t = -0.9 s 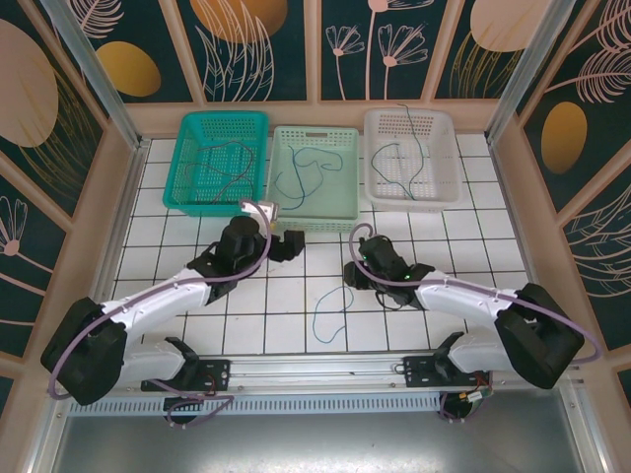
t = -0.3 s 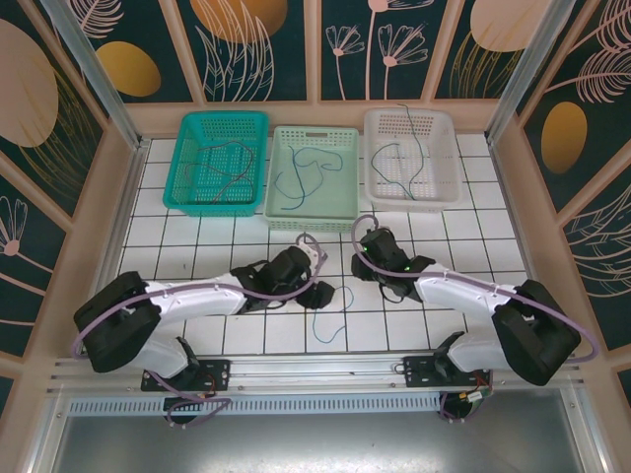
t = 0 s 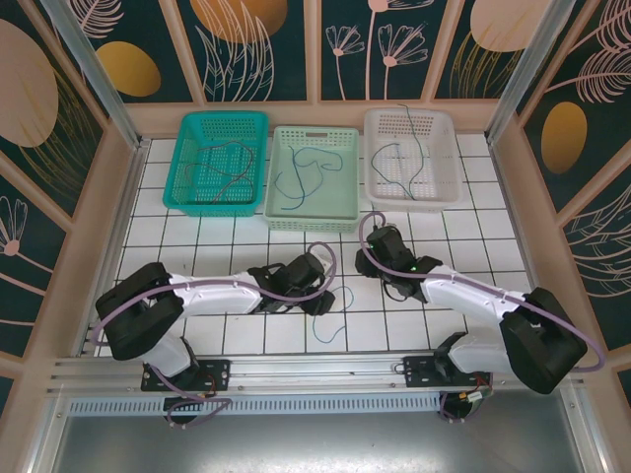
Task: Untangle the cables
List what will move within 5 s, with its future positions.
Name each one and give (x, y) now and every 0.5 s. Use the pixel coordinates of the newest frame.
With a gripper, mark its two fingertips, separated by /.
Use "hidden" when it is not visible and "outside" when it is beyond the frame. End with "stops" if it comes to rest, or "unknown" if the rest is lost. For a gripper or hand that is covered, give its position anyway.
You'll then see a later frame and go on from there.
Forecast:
blue cable: (332, 312) (332, 312) (335, 312) (340, 303) (347, 283) (357, 267) (363, 265) (366, 262) (370, 263) (371, 263) (372, 237)
robot's left gripper: (313, 289)/(329, 299) (317, 295)/(331, 305) (325, 295)/(327, 297) (329, 291)/(329, 292) (337, 260)/(337, 260) (342, 249)/(342, 249) (352, 243)/(352, 243) (355, 243)/(355, 243) (359, 248)/(359, 248) (362, 249)/(362, 249) (325, 239)/(357, 258)
robot's right gripper: (362, 257)/(374, 258) (367, 258)/(379, 259) (374, 256)/(387, 258) (377, 255)/(390, 258) (374, 254)/(388, 258) (361, 240)/(370, 246) (354, 235)/(362, 244) (367, 220)/(370, 222) (368, 214)/(378, 220) (372, 214)/(373, 214) (370, 183)/(371, 183)

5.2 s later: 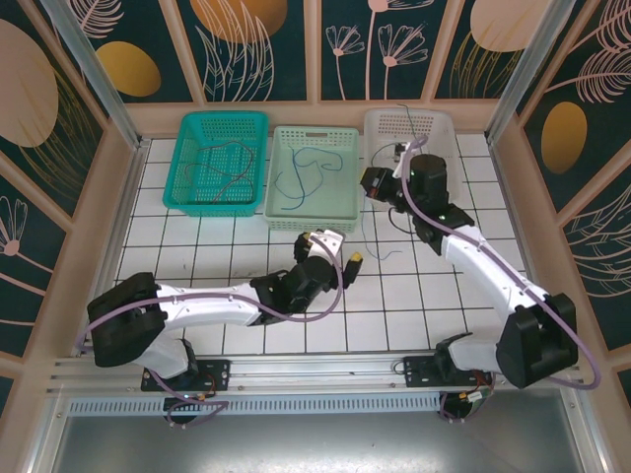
blue cable: (373, 229) (353, 187) (331, 171) (322, 178) stops
robot's left gripper: (320, 236)/(354, 253) (269, 240)/(304, 241) (259, 247)/(294, 245) (255, 248)/(290, 246) (241, 239)/(278, 235) (211, 232)/(249, 225) (176, 229)/(215, 221) (167, 227)/(203, 220) (163, 213)/(198, 207) stops
robot's right gripper: (363, 173)/(363, 173) (332, 125)/(333, 125) (311, 134)/(311, 134) (303, 134)/(320, 142) (346, 161)/(373, 162) (429, 215)/(460, 222) (431, 211)/(464, 218) stops

